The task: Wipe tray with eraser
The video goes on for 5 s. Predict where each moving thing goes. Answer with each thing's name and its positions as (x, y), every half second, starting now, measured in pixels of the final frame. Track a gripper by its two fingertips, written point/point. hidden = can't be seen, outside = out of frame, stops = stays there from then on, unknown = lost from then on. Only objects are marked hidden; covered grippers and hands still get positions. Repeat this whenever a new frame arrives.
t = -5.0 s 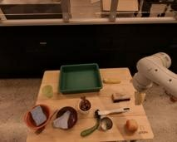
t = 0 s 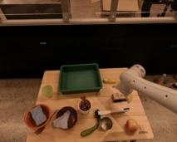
robot's right gripper: (127, 100)/(113, 87) (128, 101)/(114, 88) (128, 102)/(113, 90) (129, 104)/(114, 92) (125, 102)/(115, 94) (128, 103)/(115, 90) (127, 103)/(115, 89) (127, 102)/(116, 89) (128, 103)/(118, 89) (125, 101)/(119, 92) (124, 97)/(122, 95)

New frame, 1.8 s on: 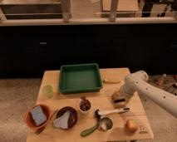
black and white eraser: (121, 98) (123, 98) (123, 98) (123, 98) (123, 97) (124, 97) (124, 97) (121, 96) (117, 94) (113, 92) (109, 90)
robot's right gripper: (126, 102)/(115, 94) (128, 103)/(115, 91) (128, 103)/(114, 90) (127, 102)/(115, 89) (127, 103)/(117, 89) (127, 102)/(119, 90) (124, 99)/(121, 95) (126, 96)/(124, 95) (126, 94)/(124, 92) (125, 92)/(123, 90) (119, 88)/(117, 87)

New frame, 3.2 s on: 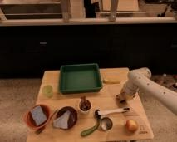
black and white eraser: (124, 97) (120, 95) (116, 93) (112, 91) (107, 90) (103, 88) (99, 86) (95, 84) (91, 82) (87, 80) (83, 78)
robot's right gripper: (124, 97)/(122, 95) (126, 97)/(125, 95) (126, 93)/(125, 91) (122, 90)/(120, 88) (116, 88)/(114, 87) (108, 84)/(107, 83) (100, 81)/(98, 79) (95, 78)/(93, 77) (89, 77)/(87, 76) (85, 76)/(83, 75) (83, 76)/(81, 75)

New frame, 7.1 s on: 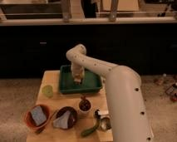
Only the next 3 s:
black and white eraser: (78, 79) (78, 80) (79, 80) (82, 82) (83, 82) (82, 82) (80, 82)
robot's right gripper: (79, 78)/(77, 77) (77, 78)/(75, 78) (78, 79)/(76, 79) (81, 81)/(80, 80) (83, 82)/(81, 81) (83, 81)/(81, 81) (79, 82)/(77, 82)

